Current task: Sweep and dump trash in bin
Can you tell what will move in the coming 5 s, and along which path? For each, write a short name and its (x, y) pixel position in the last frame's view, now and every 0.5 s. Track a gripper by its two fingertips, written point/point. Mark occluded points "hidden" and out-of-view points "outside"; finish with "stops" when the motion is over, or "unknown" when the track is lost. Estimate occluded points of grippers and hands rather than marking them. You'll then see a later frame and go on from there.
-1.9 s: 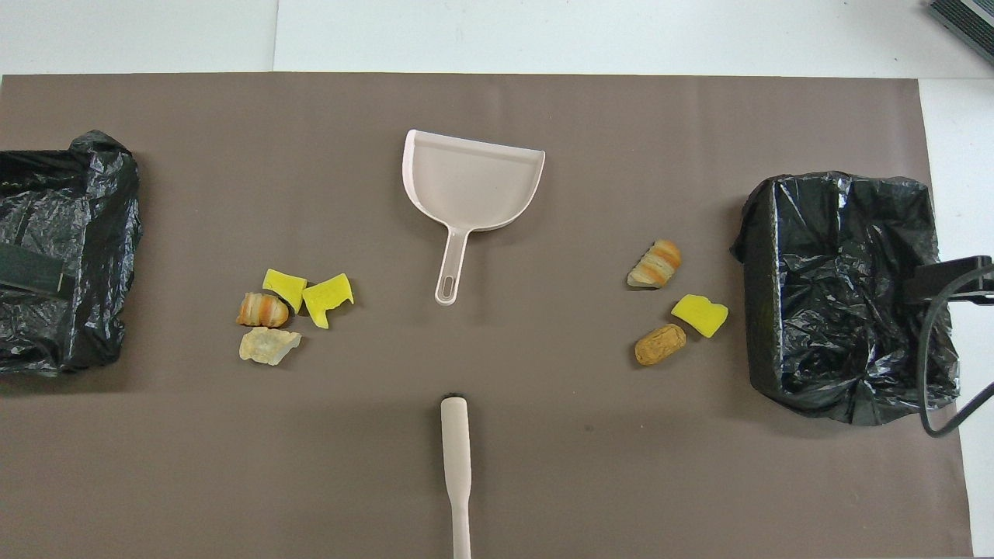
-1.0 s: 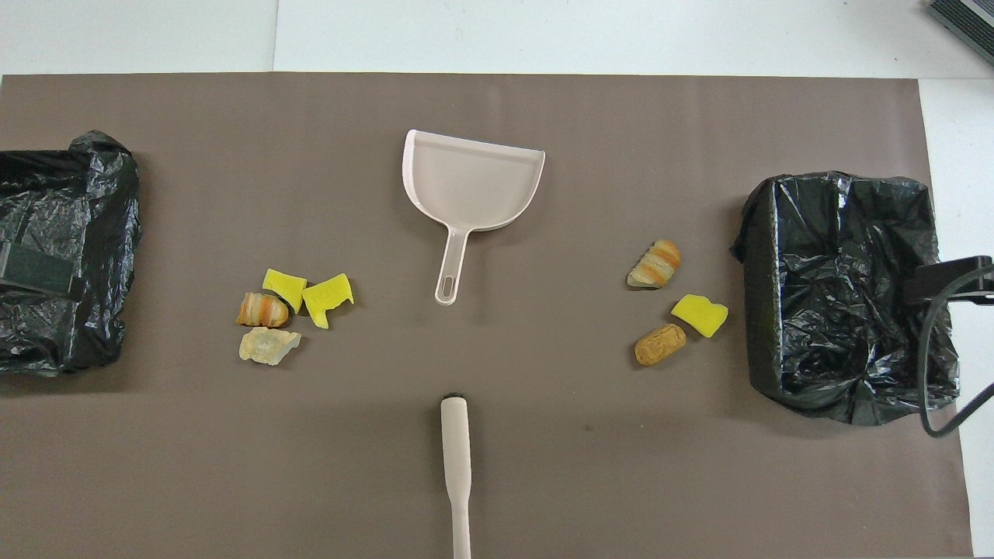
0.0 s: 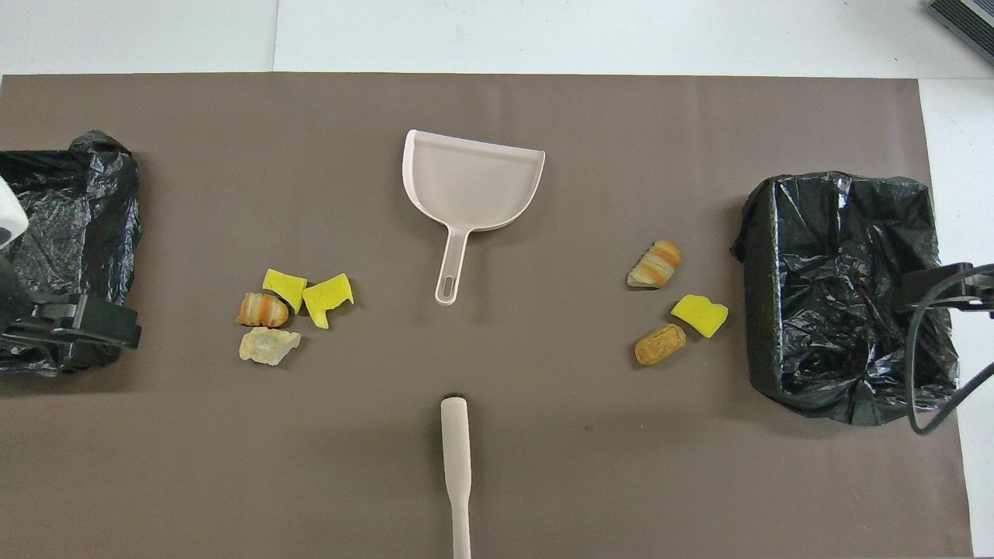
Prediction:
beige dustpan: (471, 193) (471, 193) (471, 193) (471, 193) (471, 193) (471, 193) (471, 193) (476, 194) (482, 197) (498, 179) (510, 194)
beige hand brush: (458, 481) (458, 481) (458, 481) (458, 481) (458, 481) (458, 481) (458, 481) (458, 481) (439, 480) (382, 428) (261, 334)
robot's left gripper: (134, 342)/(38, 339) (202, 377)/(112, 369) (374, 464)/(294, 456) (460, 533)/(388, 533) (486, 535)/(423, 537) (483, 529)/(429, 532) (481, 535)/(439, 538) (476, 539)/(444, 542) (449, 538)/(432, 540) (353, 437)/(334, 439) (242, 359)/(224, 361)
robot's right gripper: (984, 304)/(894, 297) (879, 250)/(795, 244) (730, 212)/(663, 202) (603, 234)/(545, 213) (516, 258)/(462, 231) (483, 273)/(430, 250) (474, 275)/(431, 257) (465, 277)/(438, 267) (472, 277)/(453, 272) (541, 257)/(519, 257) (599, 280)/(582, 293)

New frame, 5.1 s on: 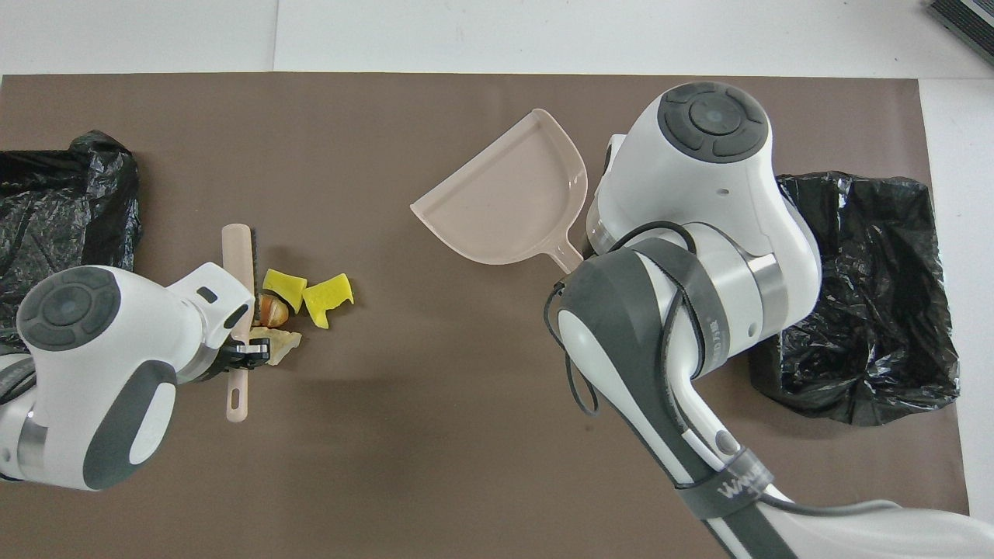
beige dustpan: (513, 197) (491, 254) (468, 327) (468, 343) (462, 351) (466, 351) (466, 348) (466, 348) (467, 347) (505, 329) (606, 303)
beige hand brush: (238, 317) (190, 323) (213, 347) (247, 348) (262, 348) (279, 350) (339, 368) (395, 400) (390, 413) (396, 438) (413, 474)
small yellow sponge piece: (284, 287) (284, 287) (286, 286) (298, 279) (312, 275) (325, 277) (387, 296) (442, 316) (439, 316) (480, 297) (588, 269)
notched yellow sponge piece: (326, 297) (326, 297) (328, 296) (340, 293) (355, 290) (368, 290) (427, 306) (482, 330) (481, 328) (526, 313) (636, 292)
striped croissant piece: (263, 311) (263, 311) (267, 310) (289, 307) (305, 305) (320, 308) (382, 324) (437, 344) (437, 347) (476, 329) (578, 301)
pale bread chunk: (269, 345) (269, 345) (273, 345) (292, 344) (308, 344) (322, 346) (382, 358) (443, 376) (446, 378) (482, 362) (582, 336)
robot's left gripper: (221, 357)/(203, 359) (200, 375)/(182, 376) (213, 387)/(195, 388) (253, 388)/(237, 389) (268, 387)/(252, 388) (310, 399)/(294, 397) (384, 432)/(368, 429) (405, 443)/(388, 443) (396, 456)/(378, 459) (402, 503)/(384, 505) outside
robot's right gripper: (600, 283)/(585, 298) (607, 298)/(601, 319) (573, 326)/(570, 348) (567, 345)/(563, 366) (563, 351)/(560, 372) (563, 353)/(559, 373) (563, 354)/(559, 374) (563, 354)/(559, 374) (565, 352)/(561, 372) (631, 339)/(625, 359) (750, 326)/(741, 345)

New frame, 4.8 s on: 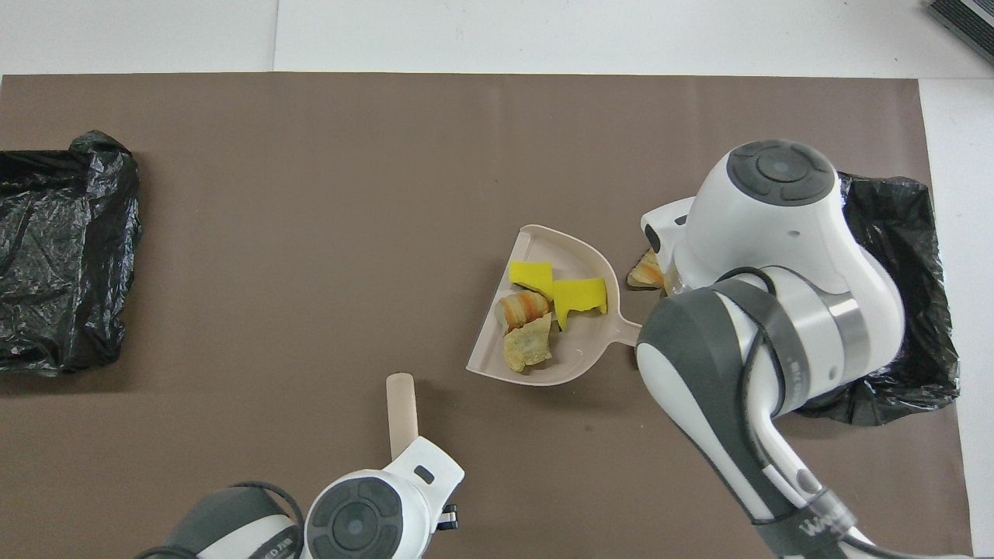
beige dustpan: (551, 309) (682, 294) (812, 278) (924, 266) (952, 294) (974, 305) (981, 298) (847, 256) (620, 224) (496, 215) (459, 231)
beige hand brush: (407, 469) (422, 480) (436, 492) (449, 502) stops
small yellow sponge piece: (531, 276) (667, 259) (802, 241) (919, 228) (910, 262) (876, 273) (867, 272) (869, 274) hidden (870, 275) (870, 275)
notched yellow sponge piece: (579, 297) (714, 285) (849, 273) (965, 263) (966, 282) (915, 275) (895, 268) (904, 271) stops
striped croissant piece: (523, 309) (653, 290) (782, 272) (894, 257) (900, 295) (846, 297) (829, 295) hidden hidden (829, 295) (829, 295)
pale bread chunk: (528, 343) (656, 325) (784, 307) (894, 293) (903, 332) (880, 327) (877, 326) (882, 329) hidden (882, 329) (882, 329)
robot's left gripper: (430, 533)/(412, 536) outside outside (458, 549)/(415, 553) (428, 452)/(366, 455) (302, 368)/(228, 369) (170, 308)/(82, 315) (119, 293)/(29, 298) (93, 271)/(2, 273) (79, 278)/outside (77, 281)/outside
robot's right gripper: (694, 336)/(687, 356) (835, 313)/(823, 330) (982, 327)/(968, 342) outside outside outside outside outside (718, 280)/(705, 301) (549, 304)/(529, 311) (456, 320)/(436, 320)

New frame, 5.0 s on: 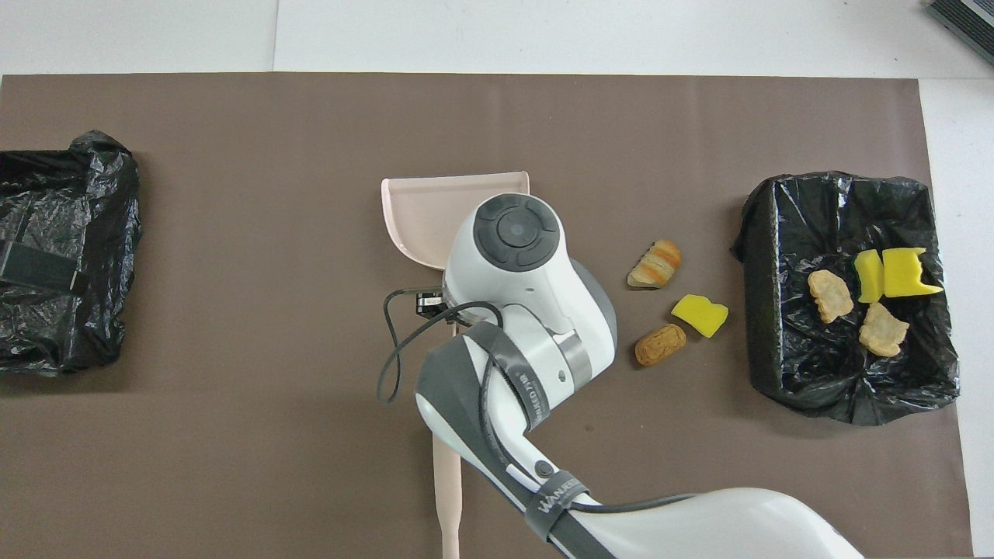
beige dustpan: (458, 231) (448, 230) (452, 231) (452, 231) (452, 231) (452, 231) (452, 231) (452, 231) (452, 231) (451, 229) (426, 231)
beige hand brush: (449, 502) (449, 502) (449, 502) (449, 502) (449, 502) (449, 502) (449, 502) (449, 502) (448, 502) (445, 503) (472, 500)
robot's left gripper: (77, 281)/outside (78, 281)/outside (82, 282)/outside (92, 283)/outside (103, 288)/(11, 274) (292, 278)/(216, 266) (414, 305)/(348, 301) (459, 298)/(402, 297) (467, 286)/(426, 286) (449, 283)/(430, 281) (375, 292)/(359, 280)
robot's right gripper: (455, 321)/(434, 320) (455, 308)/(435, 306) (475, 306)/(418, 299) (537, 337)/(467, 333) (529, 463)/(456, 469) (510, 536)/(440, 538) outside outside outside outside outside

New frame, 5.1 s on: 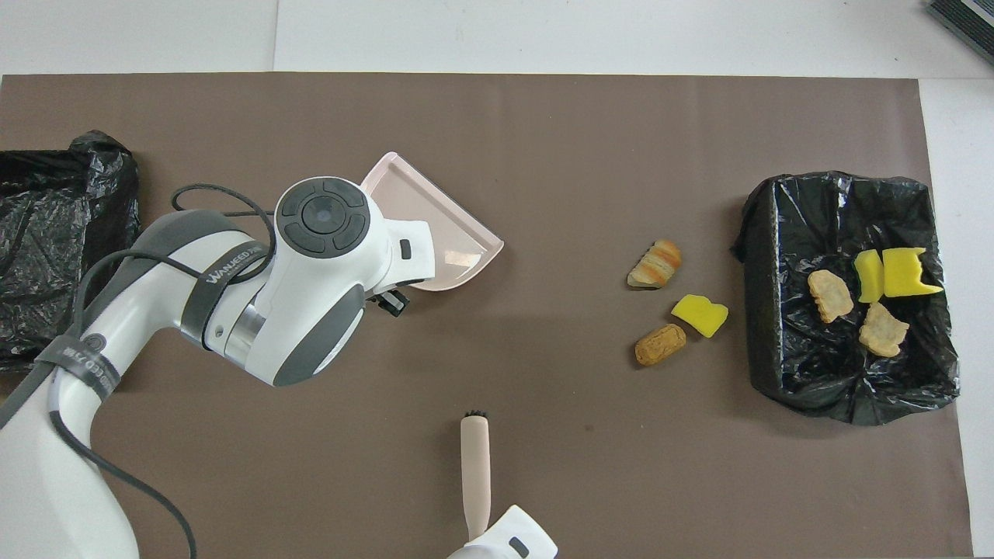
beige dustpan: (419, 231) (419, 277) (438, 312) (446, 312) (469, 318) (469, 319) (470, 325) (472, 344) (471, 362) (473, 369) (474, 373)
beige hand brush: (478, 498) (541, 455) (641, 356) (697, 329) (648, 350) (582, 366) (549, 359) (642, 388) (646, 431) (576, 429) (525, 426)
striped croissant wedge: (655, 264) (655, 264) (655, 264) (652, 266) (605, 290) (538, 315) (504, 330) (514, 349) (509, 366) (484, 360) (468, 356)
yellow and green sponge piece: (700, 315) (700, 315) (700, 315) hidden (644, 333) (571, 357) (537, 358) (549, 366) (544, 374) (511, 379) (489, 383)
brown nugget: (660, 345) (660, 345) (660, 345) (660, 345) (628, 367) (592, 396) hidden (592, 401) (581, 402) (530, 411) (492, 417)
robot's left gripper: (365, 297)/(351, 284) (354, 320)/(347, 302) (369, 332)/(366, 312) (387, 338)/(383, 319) (395, 345)/(391, 326) (394, 347)/(390, 329) (396, 354)/(392, 335) (395, 364)/(395, 344) (393, 372)/(395, 352) stops
robot's right gripper: outside (560, 517)/(541, 517) (689, 389)/(671, 391) (741, 370)/(723, 373) (656, 399)/(641, 402) (579, 418)/(563, 421) (585, 405)/(568, 407) (674, 470)/(655, 471) (656, 489)/(638, 488) (596, 477)/(580, 476) (525, 480)/(509, 479)

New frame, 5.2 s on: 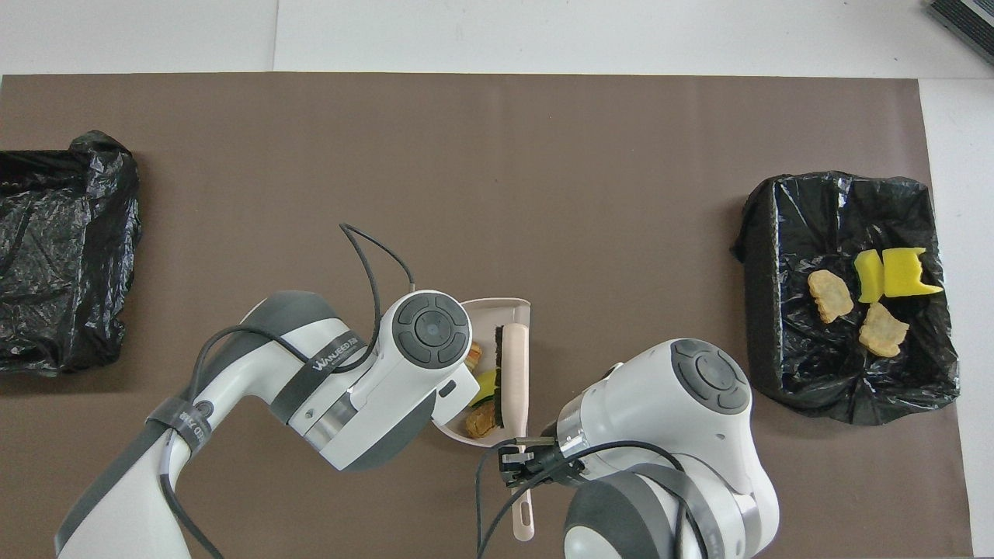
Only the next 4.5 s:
beige dustpan: (474, 373) (465, 369) (442, 344) (331, 302) (169, 266) (34, 252) (4, 241) hidden hidden hidden
beige hand brush: (516, 425) (575, 424) (572, 427) (539, 449) (533, 459) stops
striped croissant wedge: (467, 356) (459, 349) (431, 326) (317, 297) (157, 272) (19, 262) hidden hidden (2, 295) (2, 296)
yellow and green sponge piece: (486, 384) (481, 378) (458, 357) (350, 317) (192, 280) (41, 266) (0, 238) hidden (31, 311) (37, 312)
brown nugget: (486, 418) (481, 411) (461, 387) (361, 346) (211, 308) (62, 299) (5, 279) hidden (20, 346) (20, 346)
robot's left gripper: (394, 376)/(395, 356) (386, 372)/(387, 352) (359, 354)/(359, 334) (258, 324)/(256, 303) (66, 320)/(60, 299) outside outside outside outside outside
robot's right gripper: (526, 480)/(509, 480) (592, 490)/(573, 490) (587, 490)/(569, 491) (545, 502)/(527, 501) (544, 515)/(527, 514) (536, 505)/(519, 504) (529, 507)/(508, 507) (540, 507)/(500, 507) (543, 490)/(482, 489) (615, 449)/(548, 445)

